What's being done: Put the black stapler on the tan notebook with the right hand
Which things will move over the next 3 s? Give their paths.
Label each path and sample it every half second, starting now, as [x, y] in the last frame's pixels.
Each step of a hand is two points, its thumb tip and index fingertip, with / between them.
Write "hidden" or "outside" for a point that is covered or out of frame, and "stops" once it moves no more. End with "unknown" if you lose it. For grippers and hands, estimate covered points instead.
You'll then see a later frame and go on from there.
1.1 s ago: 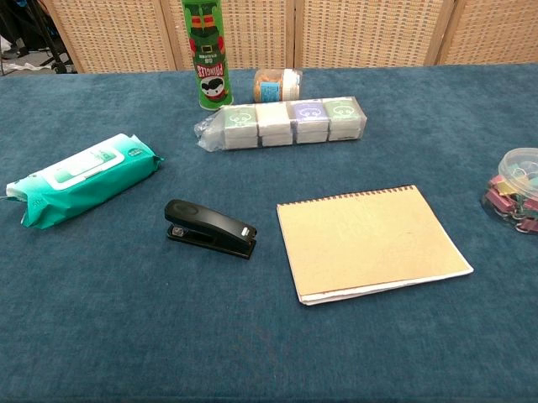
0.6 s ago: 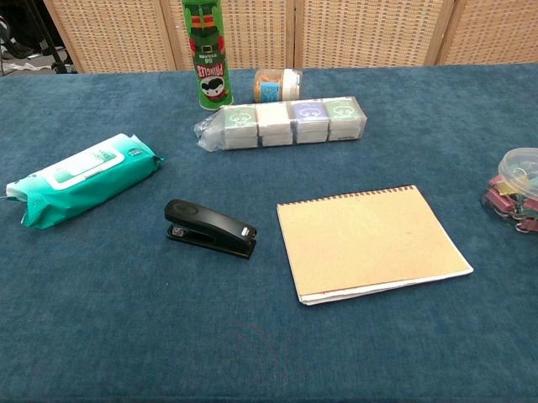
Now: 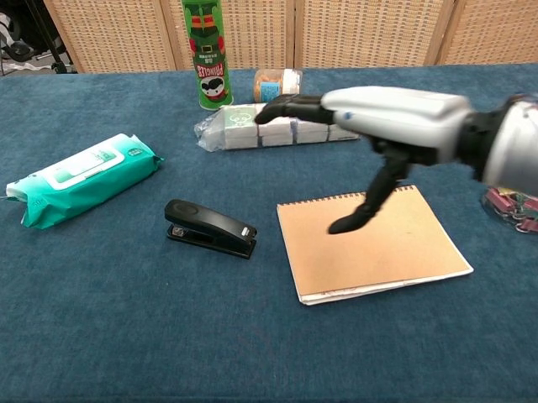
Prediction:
black stapler: [211, 229] [211, 229] [211, 229] [208, 185] [324, 188] [359, 209] [359, 212]
five-fingered robot hand: [330, 230]/[256, 121] [215, 247]/[165, 161] [219, 252]/[199, 209] [212, 201]/[204, 169] [329, 201]/[319, 170] [367, 220]/[356, 194] [405, 181]/[356, 73]

